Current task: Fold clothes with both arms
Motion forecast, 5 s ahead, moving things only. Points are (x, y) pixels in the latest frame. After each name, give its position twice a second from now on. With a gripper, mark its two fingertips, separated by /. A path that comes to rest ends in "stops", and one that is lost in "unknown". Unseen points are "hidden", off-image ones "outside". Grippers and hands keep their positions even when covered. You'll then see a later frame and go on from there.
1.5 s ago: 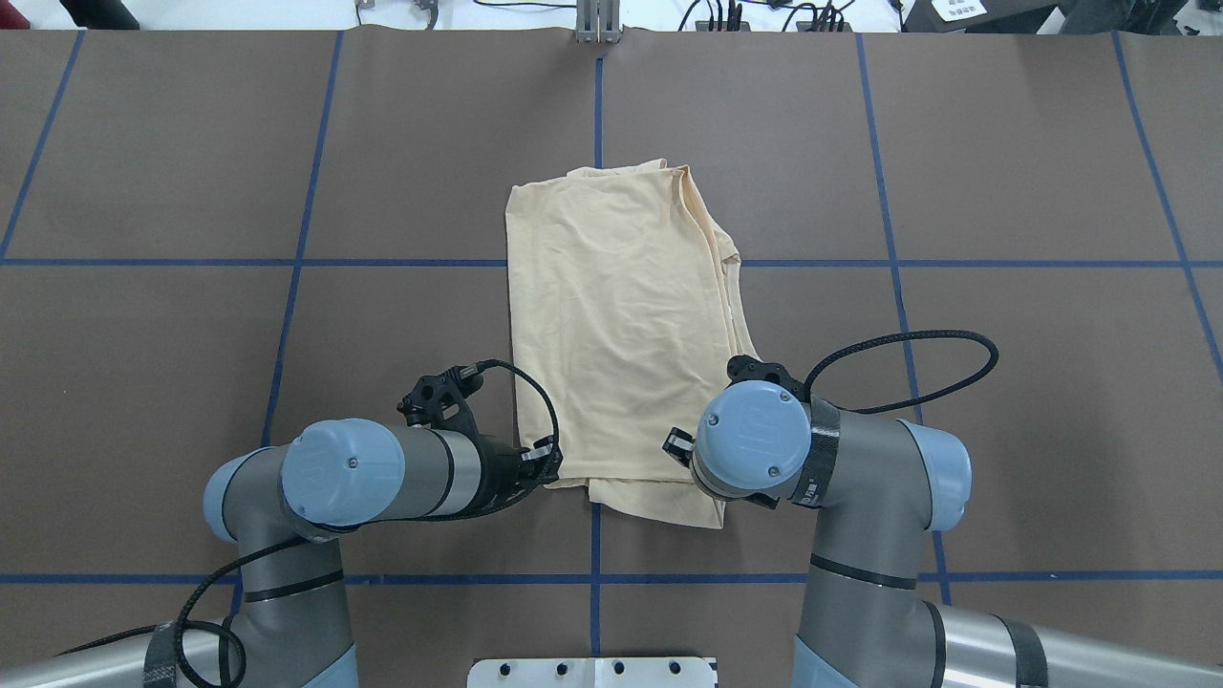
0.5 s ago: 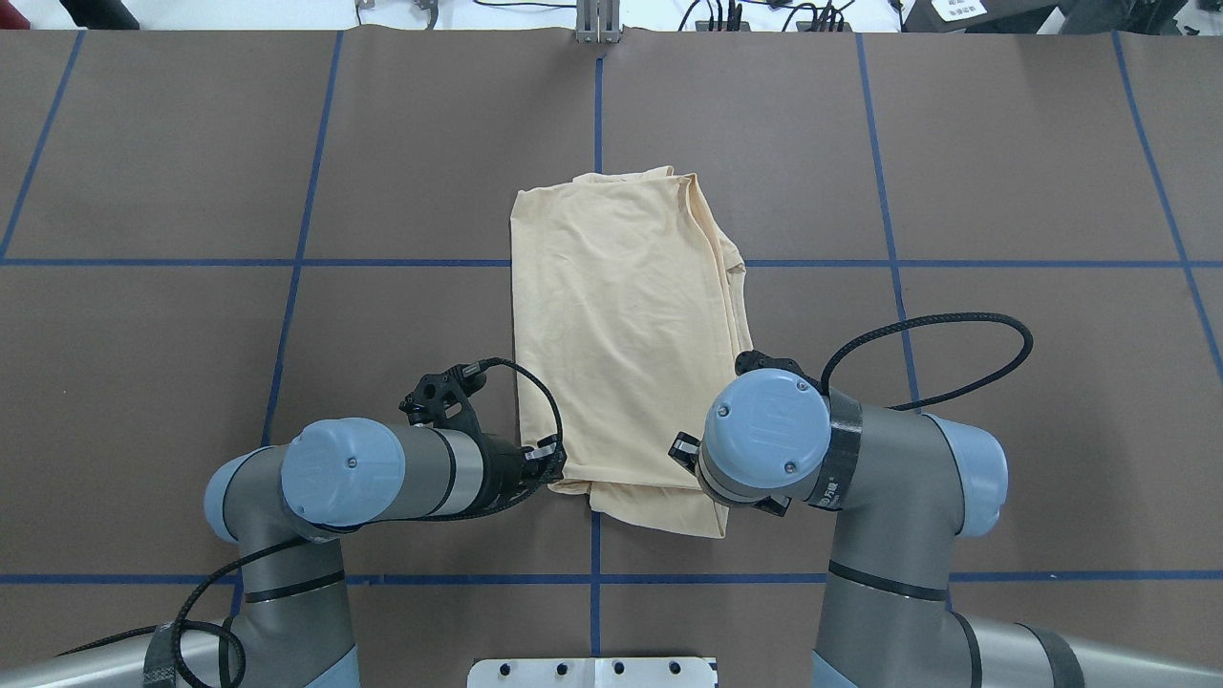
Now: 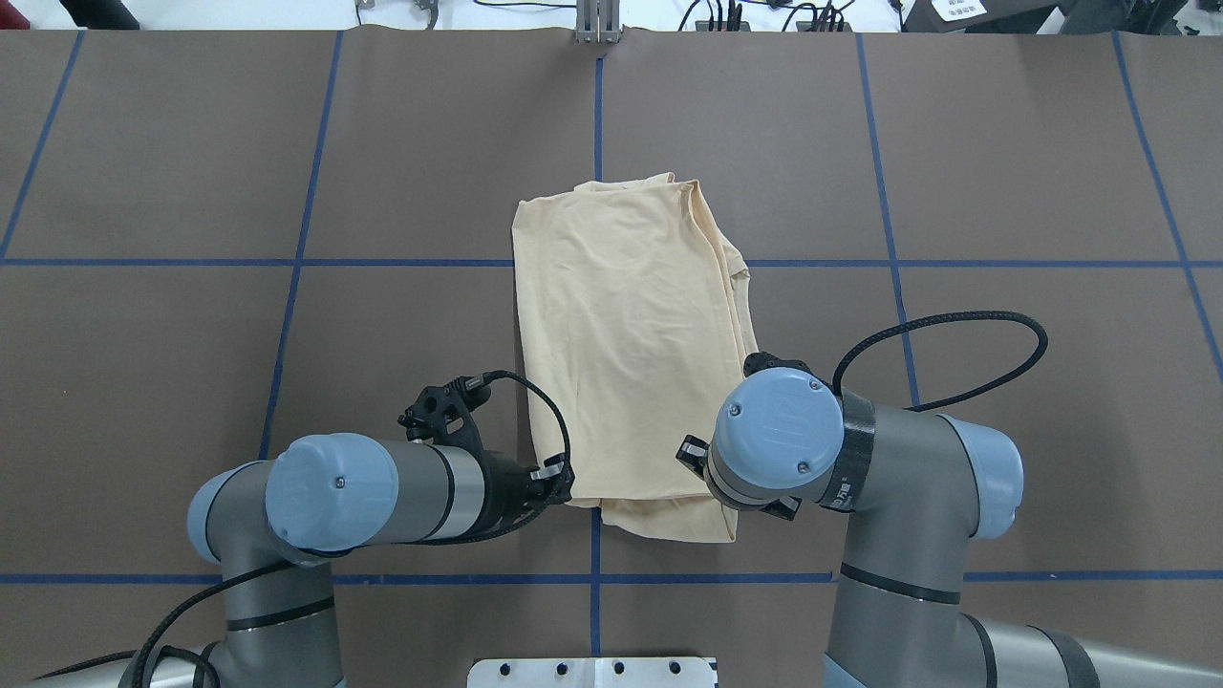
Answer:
cream shirt: (633, 354) (629, 365) (625, 377) (621, 388) (620, 367) (619, 346) (617, 335) (612, 329) stops
robot's left gripper: (562, 485)/(564, 485) (574, 569)/(576, 568) (574, 581)/(576, 580) (564, 508)/(565, 507) (525, 411)/(527, 411) (496, 342)/(498, 342) (513, 305)/(514, 304) (497, 271)/(499, 270) (493, 273)/(495, 273) (500, 272)/(501, 272) (474, 273)/(508, 258)
robot's right gripper: (728, 489)/(729, 490) (729, 535)/(730, 535) (727, 536)/(729, 537) (738, 452)/(739, 453) (720, 351)/(722, 352) (695, 276)/(696, 276) (667, 243)/(669, 244) (667, 232)/(668, 233) (661, 228)/(663, 228) (648, 223)/(651, 225) (629, 197)/(681, 219)

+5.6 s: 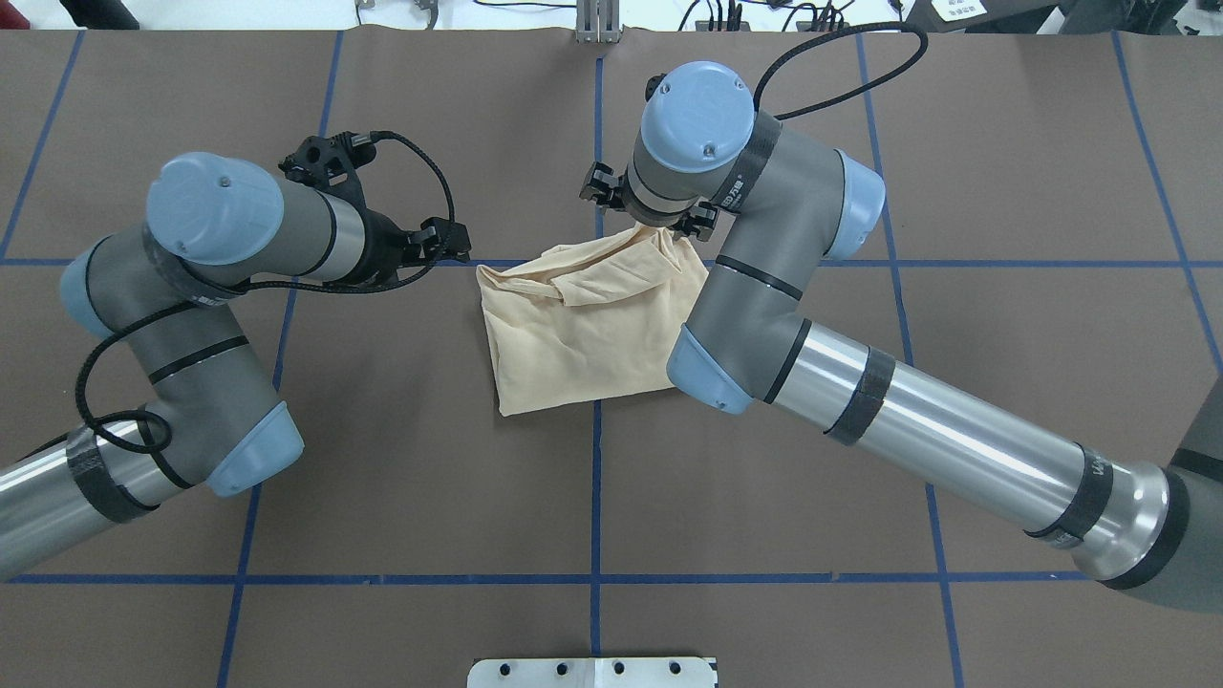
robot's left gripper: (407, 275)/(471, 252) (370, 280)/(439, 262) (363, 280)/(433, 262) (360, 276)/(430, 258) (359, 274)/(429, 256) (359, 272)/(429, 254) (354, 267)/(424, 248) stops
robot's right gripper: (608, 209)/(675, 232) (590, 267)/(659, 262) (579, 308)/(644, 285) (580, 317)/(643, 292) (583, 306)/(647, 282) (590, 310)/(653, 286) (590, 313)/(652, 290) (565, 301)/(627, 278) (550, 259)/(613, 237) (533, 225)/(597, 205) (540, 230)/(608, 226)

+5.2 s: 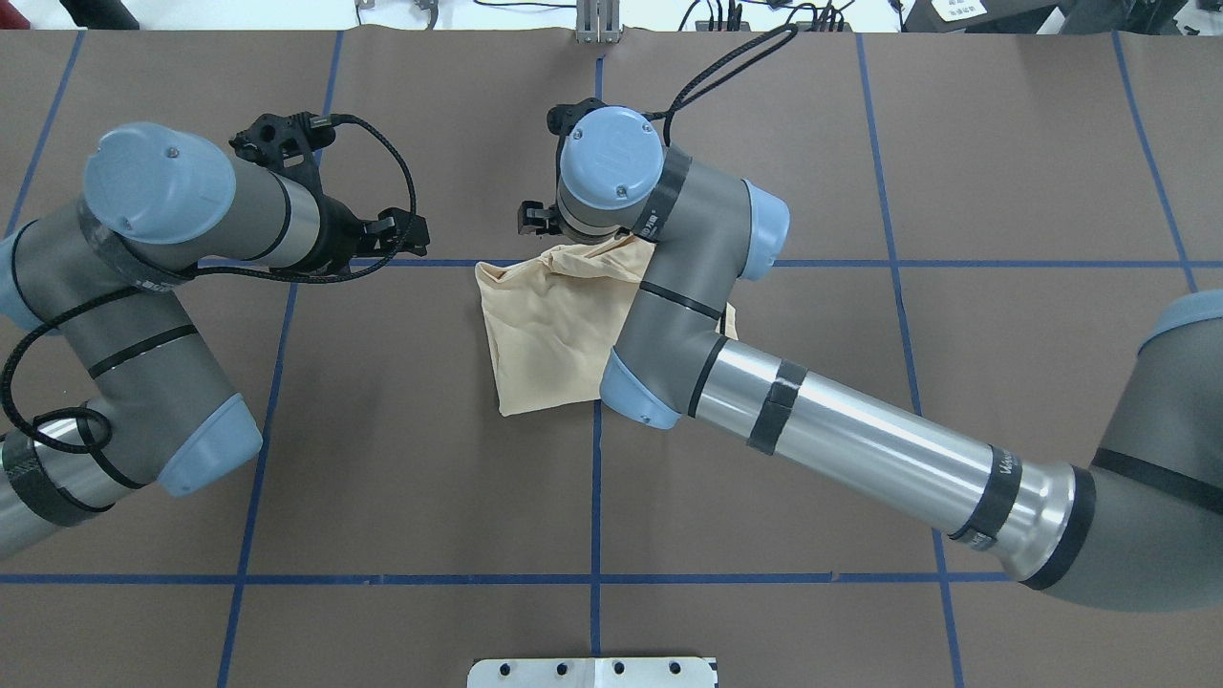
robot's right gripper: (553, 234)/(621, 242) (566, 231)/(627, 262) (564, 256)/(624, 287) (568, 272)/(623, 301) (578, 277)/(603, 293) (574, 262)/(601, 285) (579, 248)/(603, 276) (584, 254)/(609, 284) (587, 259)/(613, 290) (586, 263)/(609, 293) (592, 276)/(592, 277)

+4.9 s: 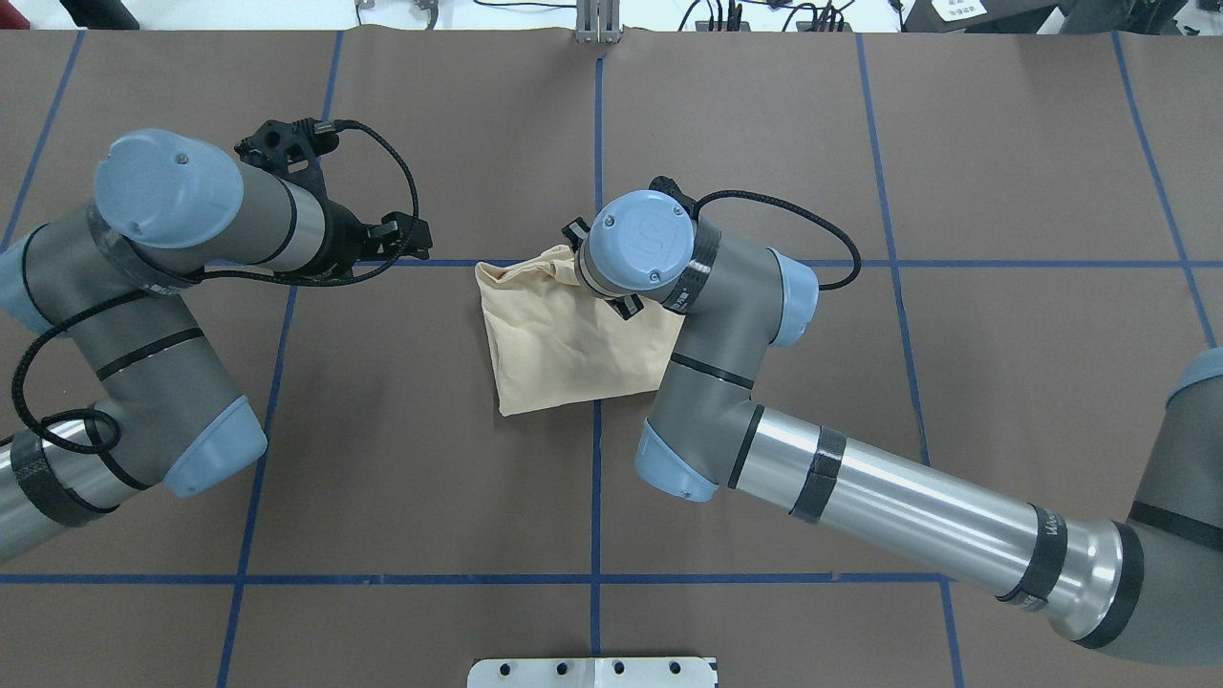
robot's left gripper: (353, 271)/(422, 252) (353, 272)/(421, 253) (351, 274)/(420, 255) (351, 273)/(420, 255) (351, 272)/(420, 254) (351, 271)/(419, 253) (350, 272)/(419, 254) (349, 271)/(417, 253) (325, 238)/(395, 227) (193, 173)/(267, 179) (1, 91)/(86, 104)
robot's right gripper: (594, 277)/(594, 277) (583, 261)/(584, 261) (561, 232)/(561, 233) (545, 201)/(565, 217) (527, 201)/(587, 234) (549, 208)/(611, 229) (574, 198)/(636, 214) (606, 163)/(669, 171) (727, 121)/(794, 115) (870, 102)/(942, 87) (1058, 125)/(1128, 105)

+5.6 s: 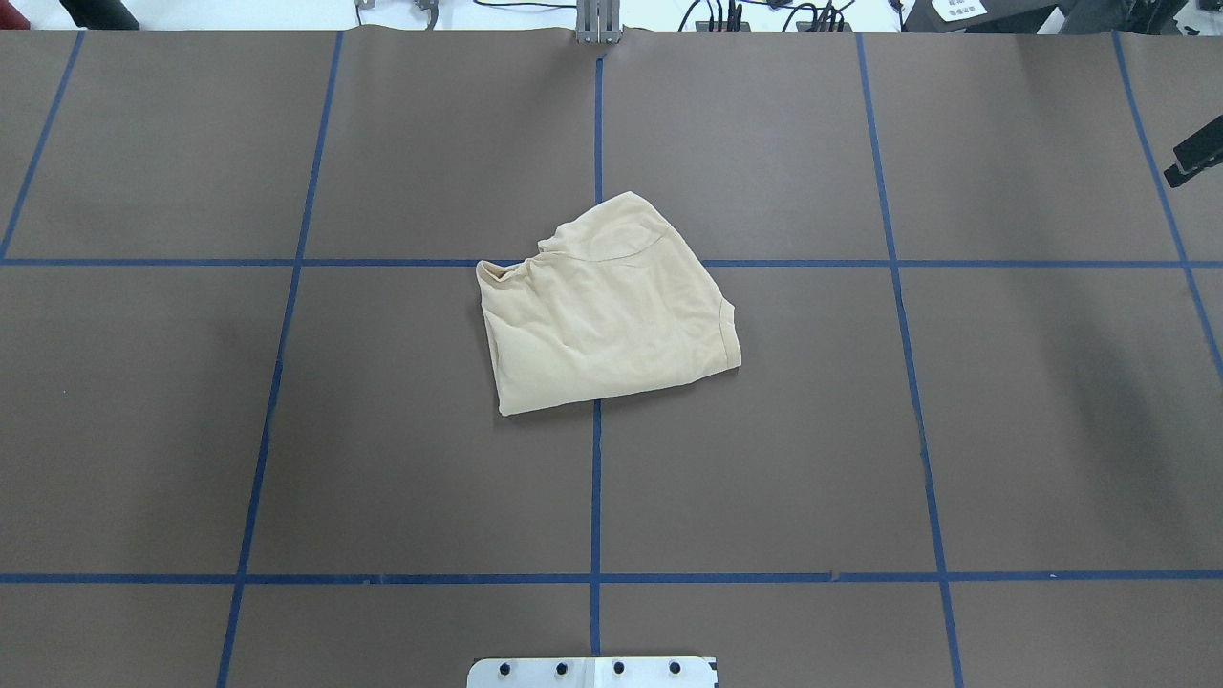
robot's right gripper: (1174, 181)/outside outside outside outside outside outside outside outside outside outside outside

